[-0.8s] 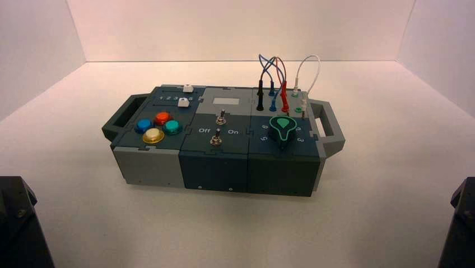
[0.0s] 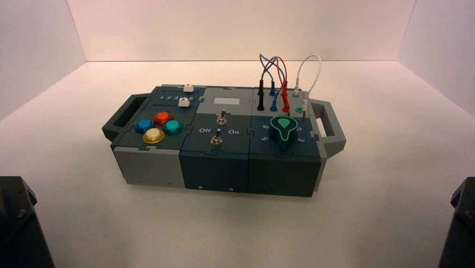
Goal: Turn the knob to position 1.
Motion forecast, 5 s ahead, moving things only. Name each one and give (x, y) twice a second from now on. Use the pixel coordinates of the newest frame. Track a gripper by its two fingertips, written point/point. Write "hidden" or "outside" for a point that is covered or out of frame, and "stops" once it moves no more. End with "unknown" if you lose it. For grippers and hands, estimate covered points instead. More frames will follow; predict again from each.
robot's left gripper: outside outside (151, 1)/(151, 1) (169, 37)/(169, 37) (162, 54)/(162, 54) (163, 54)/(163, 54) (165, 56)/(165, 56) (166, 54)/(166, 54) stops
robot's right gripper: outside outside outside (403, 8)/(403, 8) (386, 23)/(386, 23) (349, 49)/(349, 49) (318, 71)/(319, 71) (293, 107)/(293, 107) (276, 129)/(277, 129) (271, 137)/(271, 137) (272, 143)/(272, 143)

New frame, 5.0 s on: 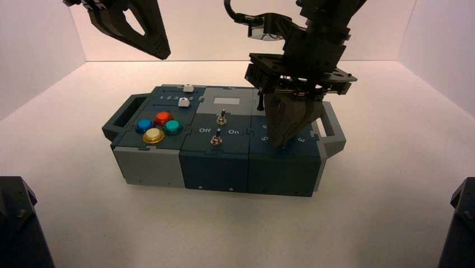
robot's left gripper: (164, 52)/(164, 52) (163, 56)/(163, 56) (161, 61)/(161, 61) (161, 59)/(161, 59) (160, 60)/(160, 60) (162, 58)/(163, 58) (164, 58)/(164, 58) (165, 62)/(165, 62) (166, 62)/(166, 62) stops
robot's right gripper: (271, 143)/(272, 143) (275, 146)/(275, 146) (282, 147)/(283, 147) (293, 147)/(293, 147) (303, 141)/(303, 141) (308, 134)/(309, 133) (311, 128)/(312, 127) (303, 120)/(304, 120) (299, 116)/(299, 116) (295, 113)/(296, 113) (291, 112)/(292, 112)

